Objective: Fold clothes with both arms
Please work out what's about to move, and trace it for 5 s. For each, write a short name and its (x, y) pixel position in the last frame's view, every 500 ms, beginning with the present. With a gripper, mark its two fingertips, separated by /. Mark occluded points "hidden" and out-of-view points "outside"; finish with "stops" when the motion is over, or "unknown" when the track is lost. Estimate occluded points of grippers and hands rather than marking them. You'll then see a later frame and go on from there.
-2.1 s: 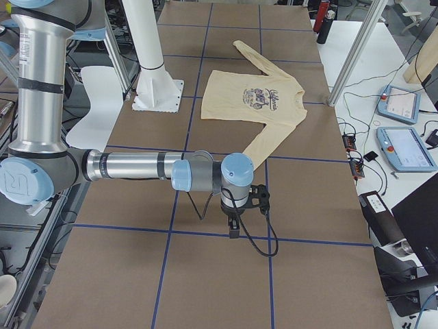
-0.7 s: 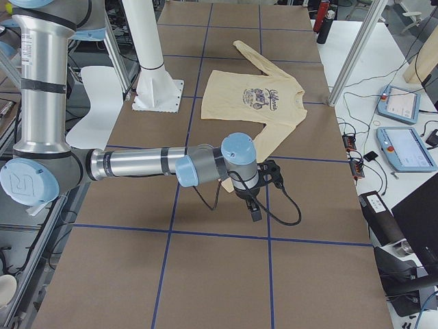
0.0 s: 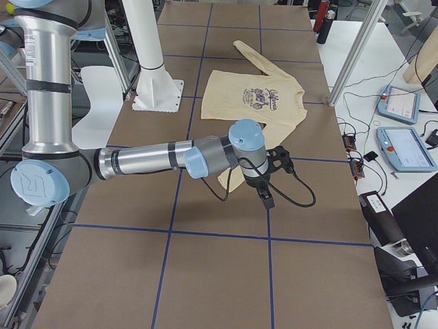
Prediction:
robot's right gripper: (258, 184)/(268, 206) (257, 178)/(265, 198) (249, 169)/(254, 188) (238, 177)/(241, 194) (231, 182)/(234, 196) (230, 184)/(233, 196) (231, 186)/(233, 195) (232, 189)/(232, 189) (236, 173)/(237, 174) (256, 139)/(257, 139) (276, 105)/(276, 106)

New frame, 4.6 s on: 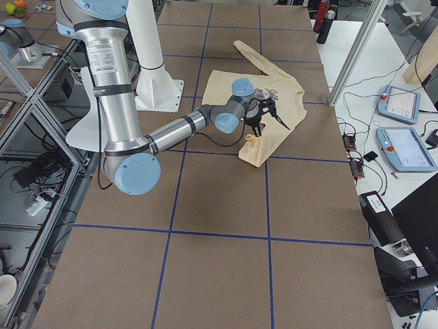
robot's left gripper: outside outside outside outside outside outside outside outside outside outside outside/(256, 6)
robot's right gripper: (259, 134)/(259, 135) (278, 103)/(278, 103) (287, 81)/(287, 81) (282, 67)/(282, 67) (275, 60)/(275, 61) (274, 60)/(274, 61) (275, 61)/(275, 61) (275, 56)/(276, 60) (276, 45)/(277, 54) (282, 58)/(283, 69) (280, 94)/(286, 107)

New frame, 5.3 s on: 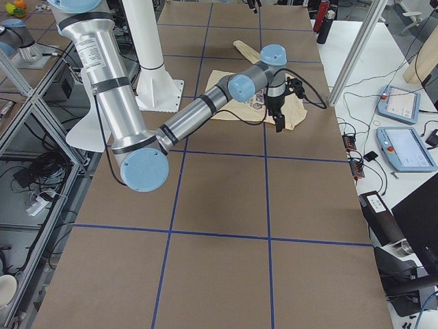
robot's left gripper: (260, 7)/(256, 13) (256, 22)/(253, 27) (250, 34)/(248, 38) (245, 37)/(244, 39) (243, 38)/(241, 41) (242, 39)/(241, 42) (240, 40)/(239, 42) (240, 41)/(239, 42) (239, 41)/(239, 41) (248, 39)/(248, 39) (263, 33)/(263, 33)
robot's right gripper: (271, 115)/(279, 130) (266, 127)/(274, 143) stops

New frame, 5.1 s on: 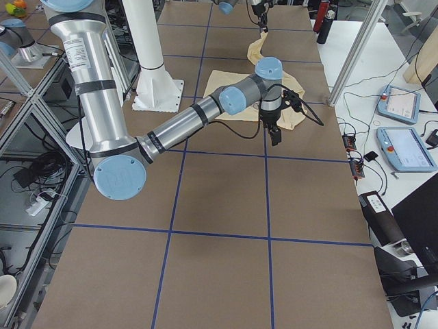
robot's left gripper: (266, 32)/(266, 32) (274, 30)/(274, 30) (283, 37)/(283, 37) (282, 48)/(282, 48) (279, 62)/(279, 62) (286, 72)/(286, 72) (286, 81)/(286, 81) (283, 94)/(283, 94) (282, 100)/(282, 100) (284, 98)/(286, 103) (280, 94)/(282, 102)

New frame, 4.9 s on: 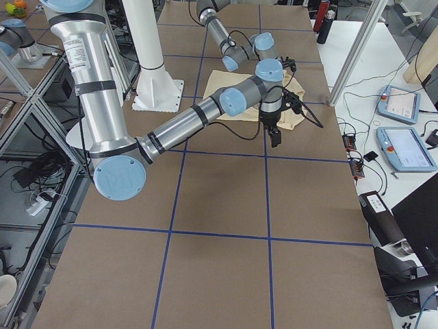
robot's left gripper: (281, 95)/(284, 103) (272, 81)/(271, 89) (257, 55)/(253, 62) (250, 43)/(245, 50) (246, 39)/(241, 46) (242, 39)/(237, 46) (227, 52)/(224, 58) (219, 63)/(216, 69) (219, 68)/(217, 72) stops
robot's right gripper: (266, 129)/(274, 146) (267, 124)/(273, 141) (262, 113)/(266, 129) (249, 103)/(250, 118) (236, 102)/(237, 116) (225, 102)/(224, 116) (213, 103)/(212, 116) stops

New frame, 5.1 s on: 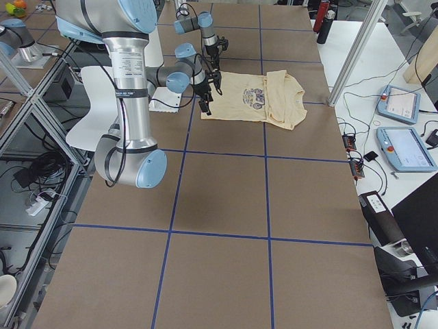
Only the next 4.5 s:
robot's right gripper: (211, 102)/(210, 115) (212, 102)/(210, 115) (212, 102)/(210, 115) (212, 102)/(210, 115) (212, 103)/(210, 116) (209, 109)/(208, 121) (204, 113)/(203, 123) (202, 114)/(201, 121) (203, 116)/(202, 120) (205, 114)/(205, 118)

